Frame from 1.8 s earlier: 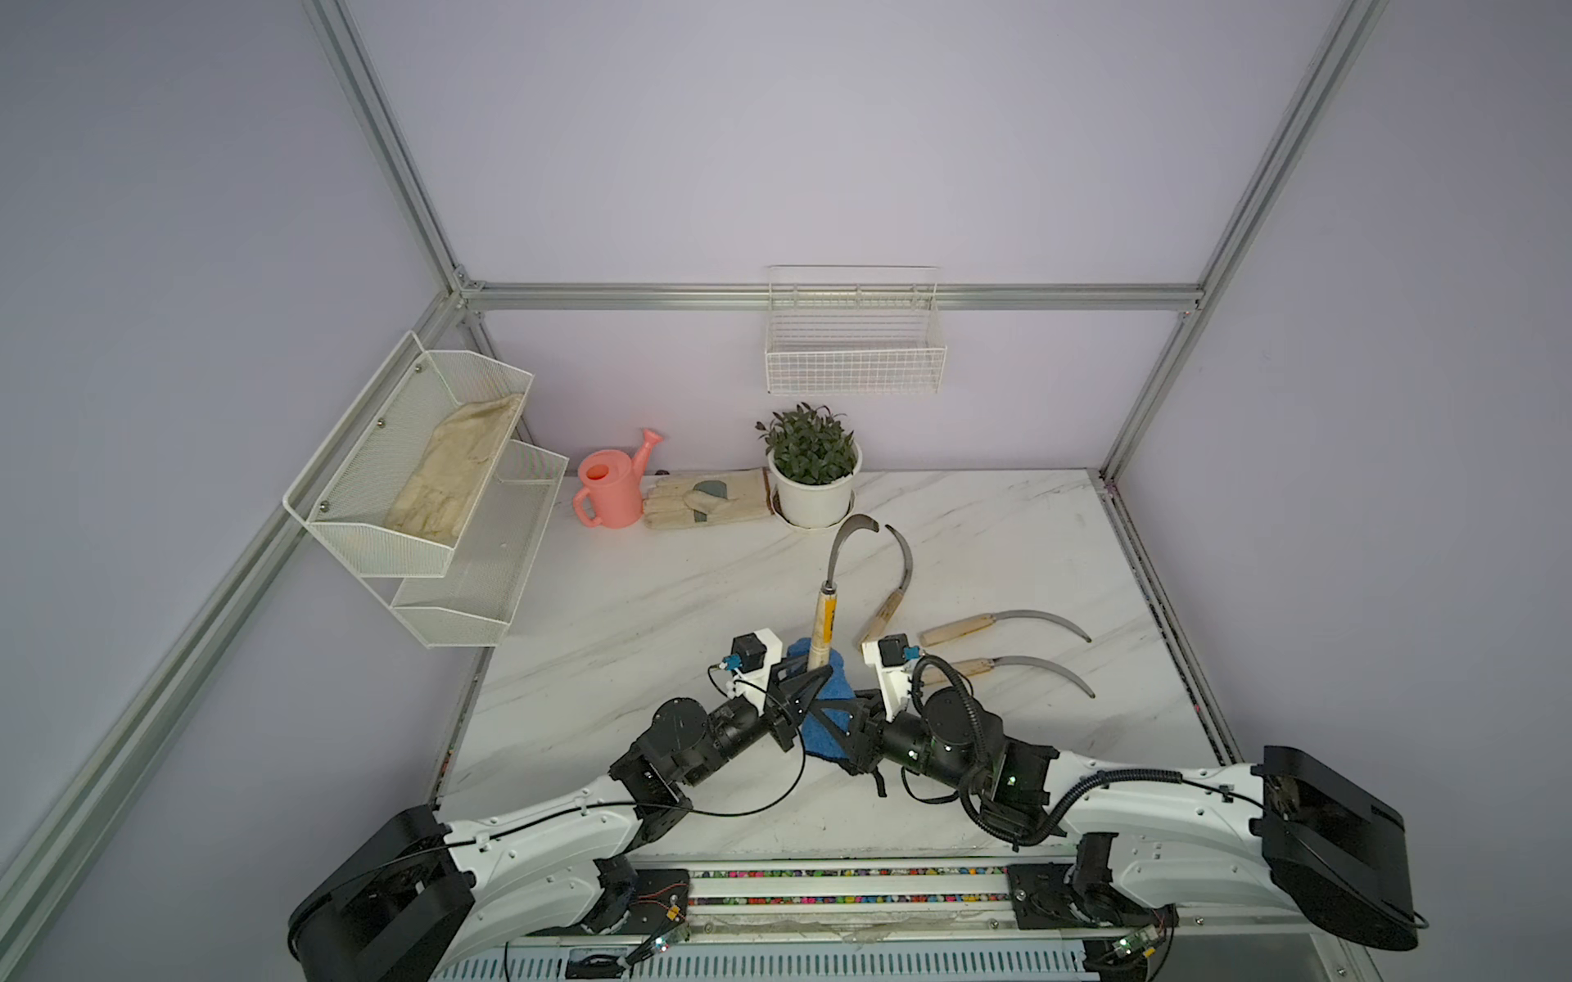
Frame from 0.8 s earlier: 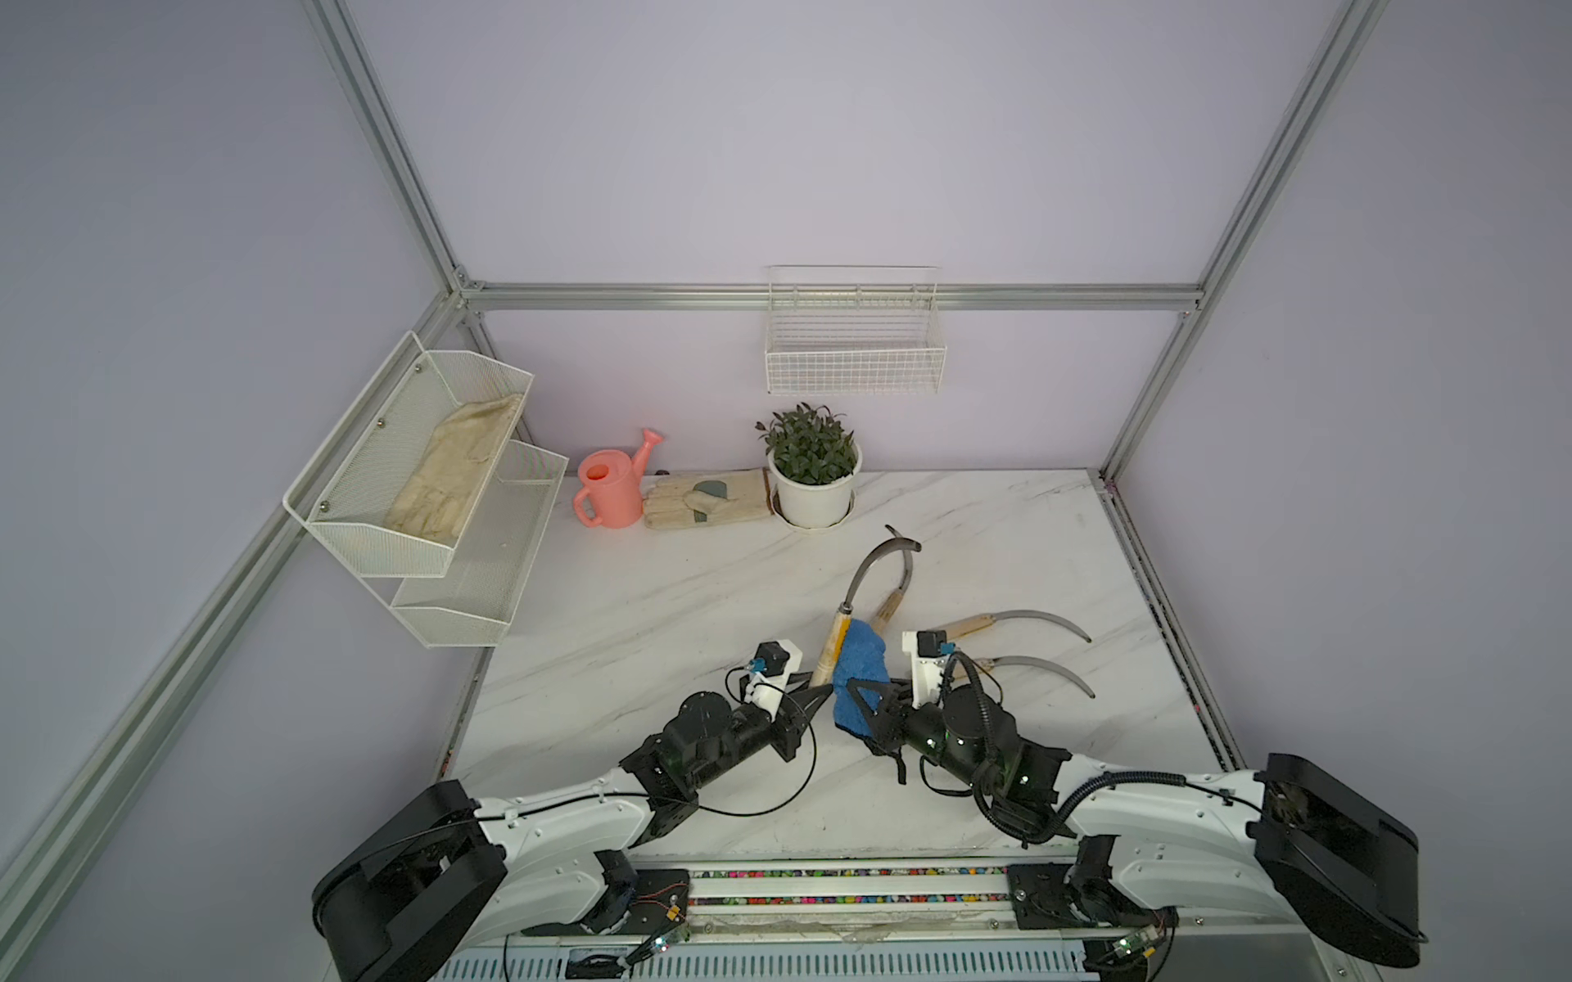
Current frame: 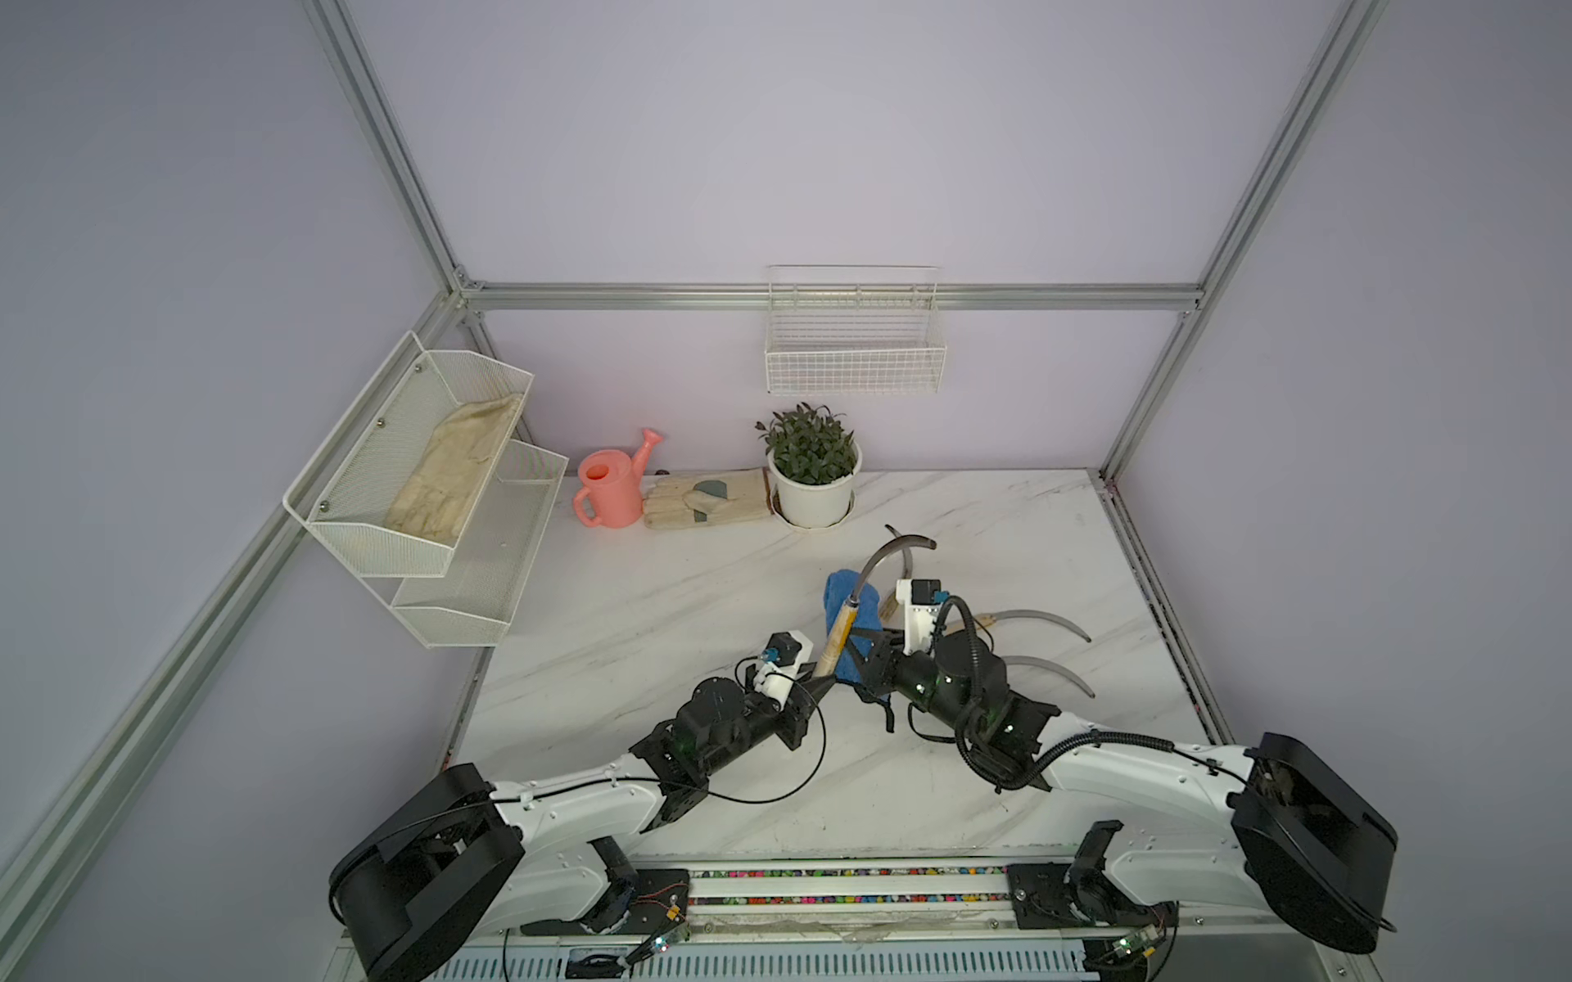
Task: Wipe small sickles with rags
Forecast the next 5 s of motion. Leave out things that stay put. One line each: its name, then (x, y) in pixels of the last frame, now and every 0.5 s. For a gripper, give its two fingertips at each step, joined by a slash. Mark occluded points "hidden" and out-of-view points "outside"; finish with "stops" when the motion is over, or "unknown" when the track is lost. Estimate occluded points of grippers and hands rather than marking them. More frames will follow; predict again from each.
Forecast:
small sickle with wooden handle: (857, 599) (854, 599) (843, 595) (833, 593) (831, 593) (828, 590) (825, 587) (825, 586) (823, 583) (820, 583) (831, 592)
blue rag with dark trim: (852, 631) (842, 655) (844, 647) (843, 638) (834, 647) (837, 632) (840, 616) (831, 638) (834, 619) (835, 592) (832, 625)
robot's left gripper: (824, 670)/(833, 679) (821, 670)/(831, 679) (808, 658)/(818, 667) (803, 654)/(814, 662) (797, 663)/(808, 671) (801, 642)/(813, 650) (804, 649)/(815, 657) (798, 657)/(809, 665) (800, 644)/(811, 651) (799, 645)/(810, 652) (800, 658)/(810, 666)
robot's right gripper: (841, 632)/(848, 631) (837, 632)/(844, 631) (825, 661)/(832, 659) (830, 627)/(838, 626) (812, 661)/(820, 660) (814, 632)/(823, 631) (825, 616)/(834, 614) (812, 653)/(820, 652) (817, 612)/(825, 611) (823, 591)/(831, 591) (811, 650)/(819, 649)

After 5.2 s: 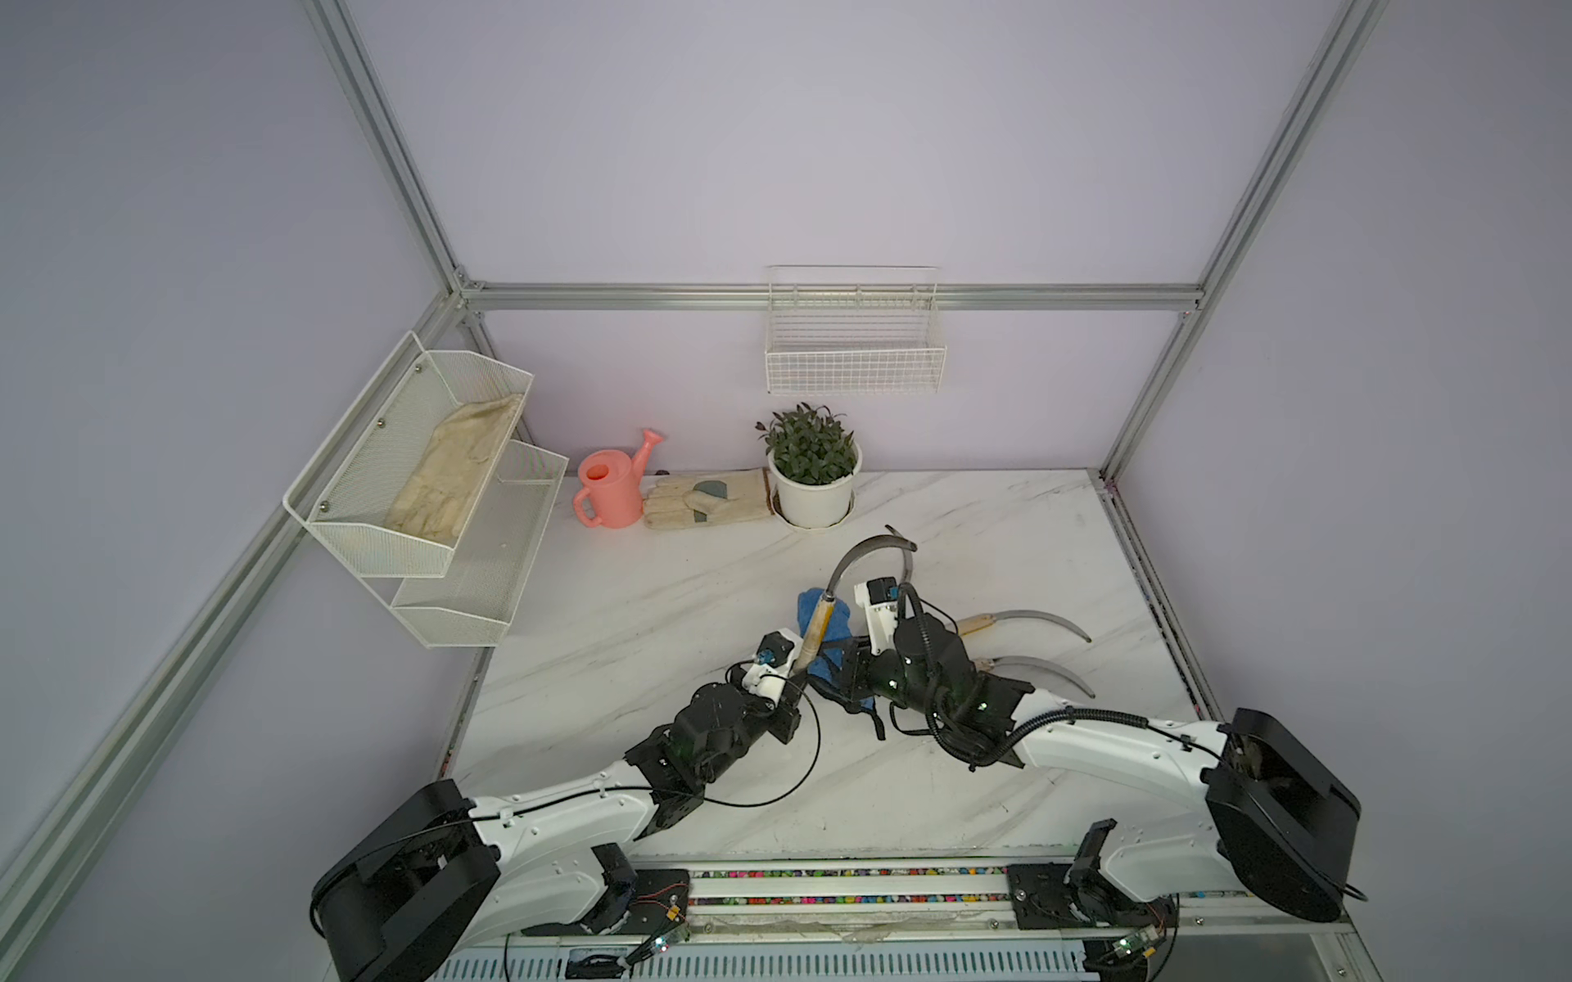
small sickle with wooden handle: (838, 597) (833, 594) (855, 606) (868, 605) (878, 614) stops
blue rag with dark trim: (830, 646) (857, 616) (886, 637) (890, 621) (894, 605) (920, 577) (947, 553) (957, 547) (947, 558) (938, 566) (965, 550)
robot's left gripper: (803, 658)/(814, 666) (806, 652)/(817, 661) (818, 670)/(827, 680) (834, 672)/(844, 681) stops
robot's right gripper: (815, 648)/(823, 646) (842, 615)/(849, 612) (883, 645)/(891, 640) (872, 625)/(880, 620) (886, 605)/(893, 600) (904, 590)/(910, 586) (942, 556)/(945, 552) (961, 551)/(965, 547) (906, 579)/(910, 577) (914, 578)/(918, 574) (954, 558)/(959, 554)

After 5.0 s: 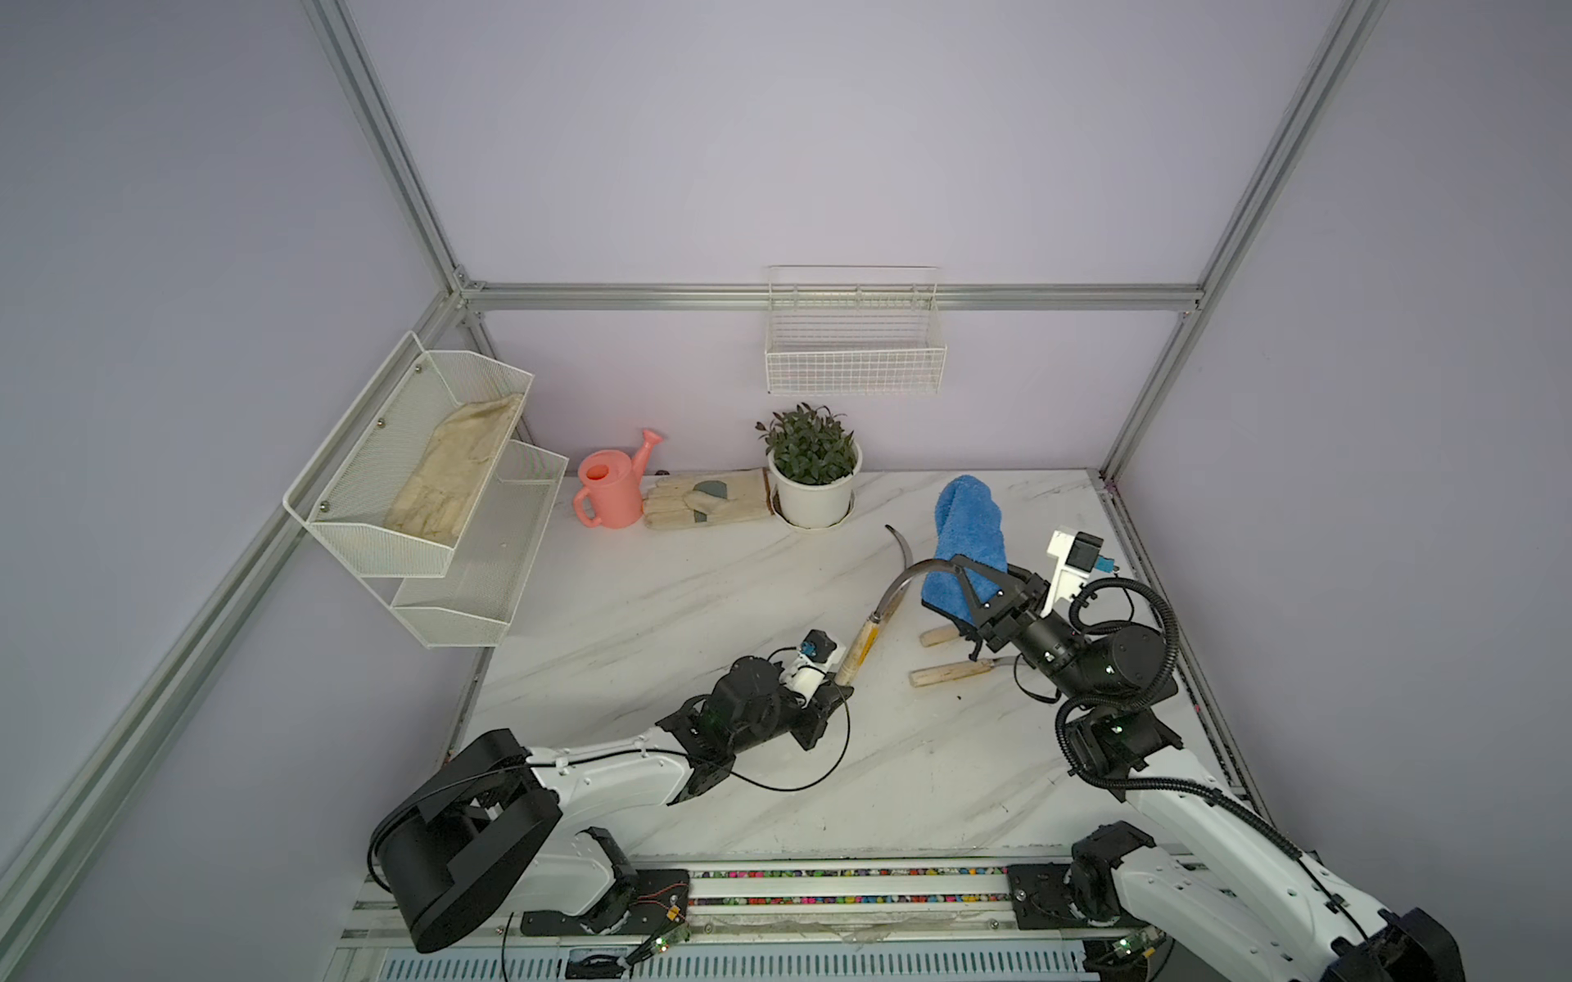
small sickle with wooden handle: (889, 614) (884, 616) (879, 621) (869, 613) (849, 603) (818, 587) (820, 605) (823, 624) stops
blue rag with dark trim: (965, 550) (909, 584) (904, 592) (988, 572) (1033, 565) (1017, 577) (1011, 584) (1005, 592) (982, 538) (976, 548) (976, 549)
robot's left gripper: (841, 681)/(850, 690) (840, 683)/(848, 693) (840, 684)/(849, 693) (837, 680)/(846, 689) (802, 663)/(813, 669) (771, 673)/(783, 678) (772, 683)/(784, 688) (769, 667)/(803, 683) (755, 604)/(801, 615) (691, 577)/(744, 576) (656, 582)/(710, 571)
robot's right gripper: (954, 558)/(959, 554) (899, 586)/(904, 583) (891, 596)/(897, 592) (972, 569)/(979, 564) (1020, 565)/(1030, 563) (1003, 580)/(1013, 579) (1009, 592)/(1019, 592) (990, 594)/(1001, 594) (973, 535)/(983, 538) (968, 545)/(977, 549) (961, 508)/(1009, 529)

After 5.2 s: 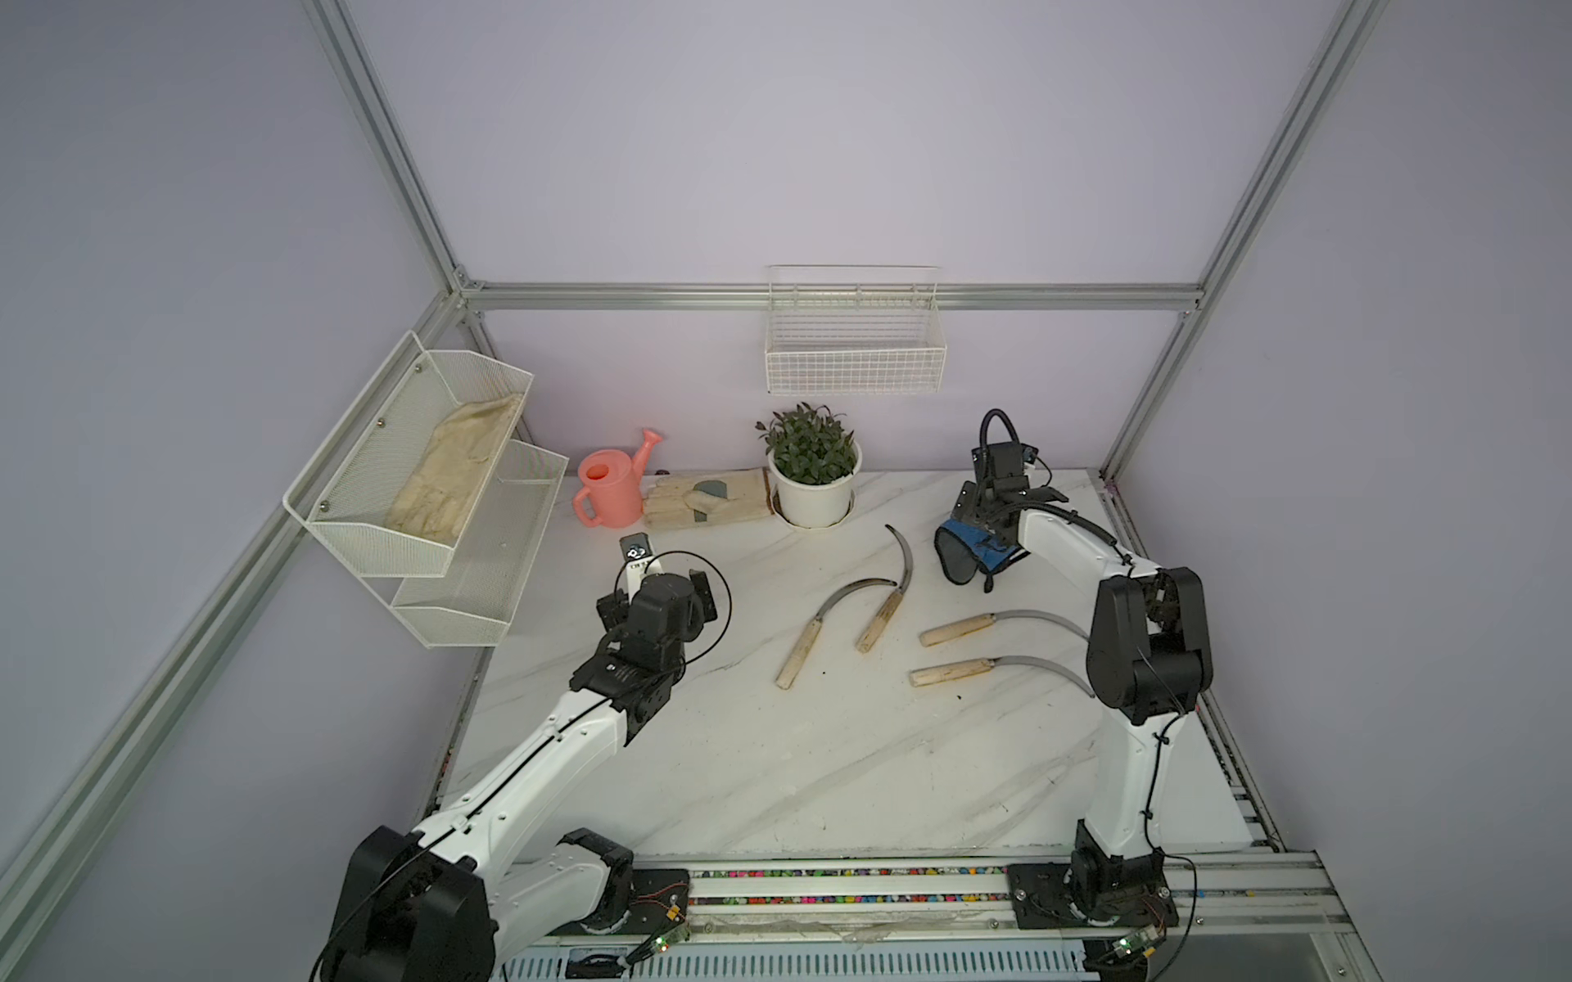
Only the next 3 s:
robot's left gripper: (626, 592)/(691, 575) (576, 610)/(639, 583) (572, 612)/(631, 581) (562, 618)/(622, 596) (597, 604)/(656, 598) stops
robot's right gripper: (973, 504)/(1025, 523) (987, 503)/(1034, 521) (999, 464)/(1052, 484) (1030, 597)/(1088, 616) (993, 595)/(1049, 602) stops

